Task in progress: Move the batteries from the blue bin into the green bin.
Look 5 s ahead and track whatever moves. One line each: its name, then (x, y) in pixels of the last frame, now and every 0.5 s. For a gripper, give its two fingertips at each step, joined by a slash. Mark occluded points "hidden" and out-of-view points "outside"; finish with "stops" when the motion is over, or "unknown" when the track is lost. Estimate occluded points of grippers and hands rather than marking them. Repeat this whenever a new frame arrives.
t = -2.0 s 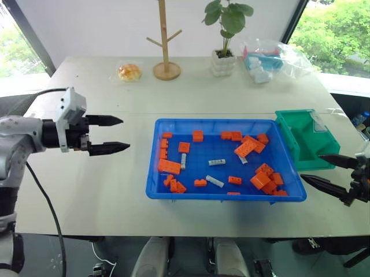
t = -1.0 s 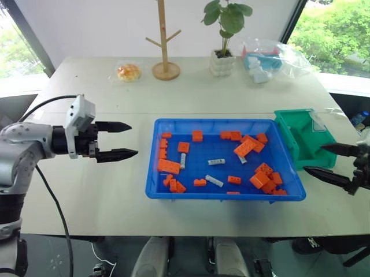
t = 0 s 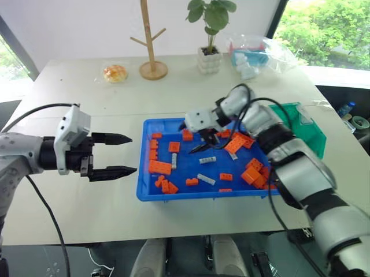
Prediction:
grey battery: (174, 161) (174, 161) (171, 161) (171, 161) (173, 163) (192, 150) (245, 110) (294, 129) hidden hidden hidden
long orange brick: (160, 167) (160, 167) (157, 167) (156, 168) (162, 158) (166, 157) (170, 156) stops
left gripper: (132, 140)/(137, 170) (135, 141)/(139, 172) (136, 136)/(140, 167) (136, 136)/(141, 166) (134, 131)/(140, 160) (140, 133)/(145, 163) (152, 135)/(155, 165) (156, 130)/(158, 158) (156, 131)/(159, 160) (154, 132)/(157, 160) (151, 129)/(154, 157)
right gripper: (179, 129)/(189, 153) (164, 138)/(179, 161) (163, 146)/(180, 167) (164, 152)/(176, 166) (170, 158)/(176, 164) (191, 147)/(193, 152) (246, 105)/(244, 113) (290, 120)/(283, 132) (237, 133)/(233, 158) (209, 153)/(203, 177) (212, 160)/(206, 183)

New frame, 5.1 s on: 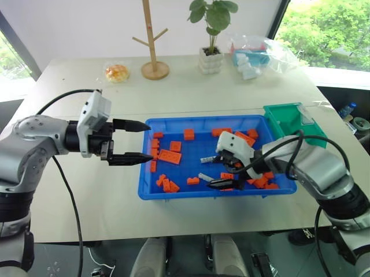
grey battery: (207, 178) (220, 154) (236, 123) (285, 115) (300, 136) hidden hidden hidden (297, 141) stops
grey battery: (209, 159) (210, 160) (211, 160) (210, 160) (209, 160) (208, 160) (225, 155) (253, 147) (282, 139) (288, 139) (287, 139)
left gripper: (151, 128)/(154, 157) (151, 129)/(153, 158) (151, 130)/(153, 160) (153, 129)/(155, 158) (155, 126)/(156, 155) (155, 126)/(157, 156) (157, 125)/(158, 155) (158, 123)/(160, 152) (160, 120)/(162, 150) (158, 121)/(160, 151) (156, 123)/(159, 153)
right gripper: (212, 161)/(206, 185) (223, 143)/(219, 159) (237, 118)/(234, 126) (286, 112)/(282, 117) (261, 110)/(255, 125) (220, 126)/(218, 147) (230, 134)/(228, 153) (261, 123)/(255, 140) (292, 112)/(283, 127) (270, 117)/(268, 135) (234, 128)/(248, 148)

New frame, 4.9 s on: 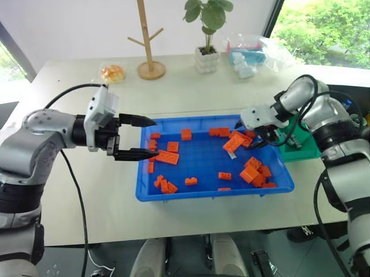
grey battery: (295, 141) (296, 141) (296, 141) hidden hidden hidden (298, 142) (299, 143) (300, 144) (301, 145) (303, 145)
grey battery: (287, 139) (288, 139) (288, 139) (286, 139) hidden hidden (289, 140) (290, 141) (292, 142) (294, 143) (296, 141)
grey battery: (231, 152) (231, 152) (231, 152) (224, 154) (212, 159) (200, 163) (209, 154) (246, 131) (285, 134) (297, 147) (300, 145)
long orange brick: (233, 144) (233, 144) (233, 144) (212, 145) (193, 150) (194, 149) stops
green bin: (291, 132) (291, 132) (292, 132) (290, 131) (292, 132) (293, 133) (293, 132) (293, 133) (296, 133) (296, 133) (298, 135)
left gripper: (156, 123)/(159, 153) (155, 122)/(159, 152) (155, 121)/(158, 151) (155, 120)/(159, 151) (156, 120)/(160, 151) (158, 119)/(161, 150) (161, 118)/(163, 149) (163, 119)/(164, 149) (166, 118)/(167, 148) (163, 121)/(164, 150) (157, 124)/(158, 152)
right gripper: (235, 128)/(249, 148) (233, 132)/(244, 148) (231, 137)/(239, 148) (211, 138)/(216, 151) (199, 141)/(198, 157) (202, 146)/(195, 162) (210, 147)/(204, 158) (245, 127)/(241, 133) (283, 130)/(280, 132) (309, 123)/(297, 138) (333, 125)/(314, 141)

